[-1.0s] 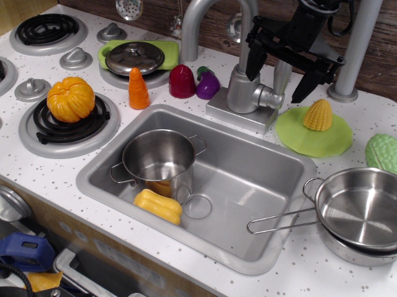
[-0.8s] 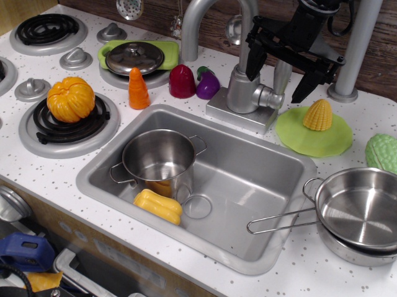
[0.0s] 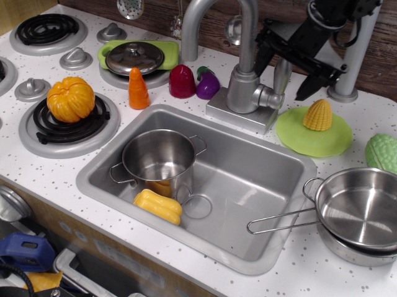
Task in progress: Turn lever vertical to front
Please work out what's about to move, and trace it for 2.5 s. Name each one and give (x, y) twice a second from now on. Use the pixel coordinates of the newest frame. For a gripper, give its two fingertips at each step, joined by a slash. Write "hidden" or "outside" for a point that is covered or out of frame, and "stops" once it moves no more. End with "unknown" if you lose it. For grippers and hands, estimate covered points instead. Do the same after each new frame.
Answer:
silver faucet lever: (279, 82) (279, 82) (279, 82) (277, 87) (272, 100) (268, 110)
black robot gripper: (256, 77)/(298, 100) (267, 65)/(307, 89) (268, 64)/(295, 80) (265, 78)/(288, 90) (256, 105)/(279, 114) (249, 126)/(272, 134)

